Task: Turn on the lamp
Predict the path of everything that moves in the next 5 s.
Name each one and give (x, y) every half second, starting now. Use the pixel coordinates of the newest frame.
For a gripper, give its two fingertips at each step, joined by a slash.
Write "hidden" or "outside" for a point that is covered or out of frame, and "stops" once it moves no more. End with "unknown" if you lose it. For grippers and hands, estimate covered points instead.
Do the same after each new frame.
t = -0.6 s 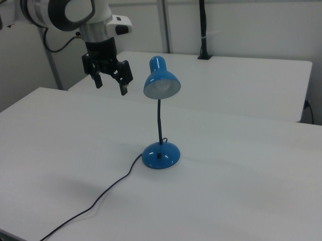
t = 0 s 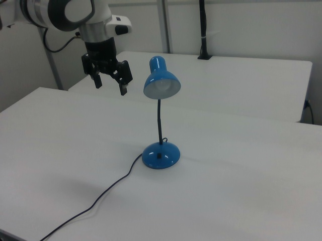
gripper: (124, 94)/(101, 88) (124, 94)/(101, 88) (127, 106)/(99, 105) (137, 136)/(127, 136) (154, 149)/(153, 149) (163, 156)/(163, 156) (162, 154)/(162, 154) stops

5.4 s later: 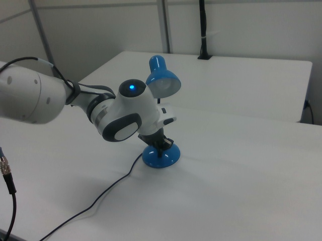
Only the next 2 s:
gripper: (161, 152)/(161, 151) (161, 152)/(161, 152) (148, 156)/(147, 156) (136, 148)/(121, 146) (132, 110)/(109, 103)

